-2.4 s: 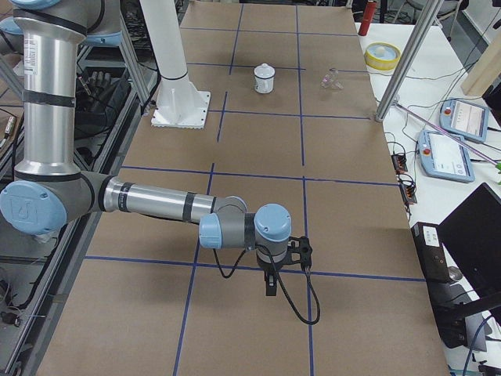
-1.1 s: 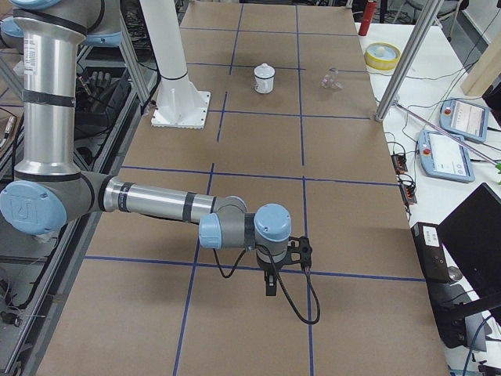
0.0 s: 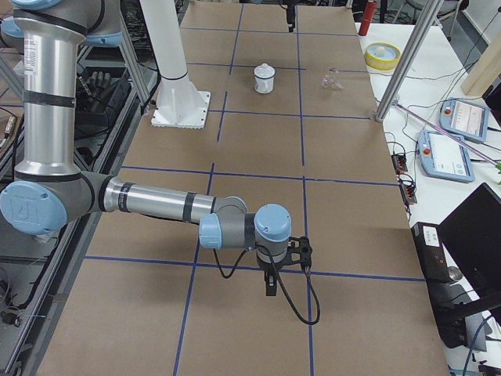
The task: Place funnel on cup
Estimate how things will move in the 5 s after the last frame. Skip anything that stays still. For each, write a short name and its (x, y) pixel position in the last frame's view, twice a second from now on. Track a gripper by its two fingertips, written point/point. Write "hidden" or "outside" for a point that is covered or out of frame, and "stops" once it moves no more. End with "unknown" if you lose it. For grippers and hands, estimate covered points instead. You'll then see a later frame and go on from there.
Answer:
white lid with knob: (265, 70) (265, 70) (265, 70) (265, 70) (265, 70) (266, 65) (267, 59) (268, 53) (264, 55) (261, 64) (260, 70)
robot's left gripper: (288, 39)/(287, 44) (275, 54)/(276, 62) (270, 61)/(271, 69) (267, 64)/(268, 73) (266, 65)/(266, 73) (266, 69)/(266, 73) (265, 66)/(265, 70) (270, 42)/(269, 46) (265, 45)/(264, 48) (262, 64)/(262, 67) (261, 69)/(261, 72)

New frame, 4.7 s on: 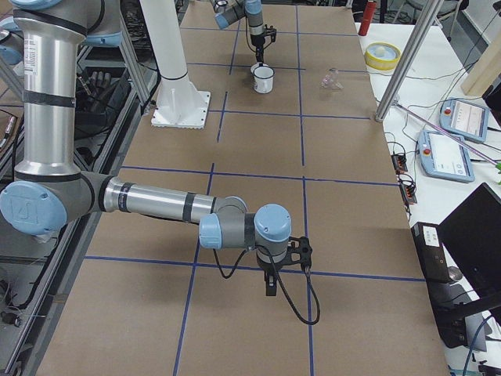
robot's left gripper: (262, 67)/(261, 70) (261, 69)/(261, 72) (262, 66)/(260, 73) (277, 51)/(277, 58) (293, 56)/(300, 55) (315, 74)/(327, 68) (321, 81)/(334, 75) (326, 79)/(337, 73) (330, 78)/(338, 73) (334, 78)/(337, 76) (340, 71)/(340, 71)

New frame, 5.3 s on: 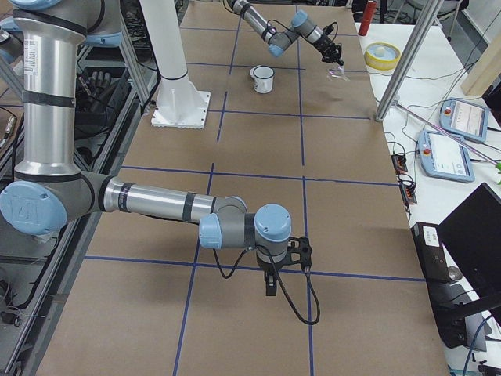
clear funnel: (337, 71) (320, 60) (303, 49) (288, 48) (274, 58) (265, 66) stops
robot's left gripper: (343, 64)/(344, 63) (331, 55)/(332, 55) (306, 45)/(307, 45) (282, 51)/(283, 52) (271, 64)/(271, 64) (269, 73)/(269, 74) (268, 78)/(268, 79) (266, 79)/(266, 79) (266, 78)/(267, 82) (274, 61)/(273, 72) (294, 27)/(288, 35)

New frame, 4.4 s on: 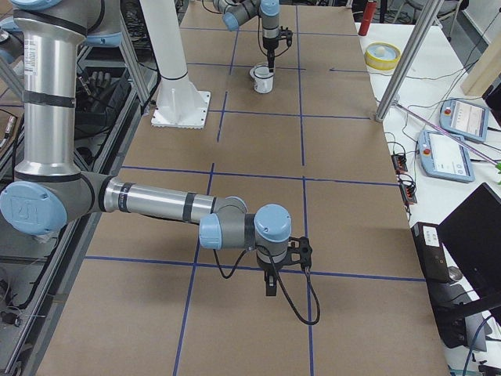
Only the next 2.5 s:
robot's left gripper: (271, 65)/(271, 75) (293, 32)/(287, 40) (289, 4)/(284, 11) outside/(276, 3) stops

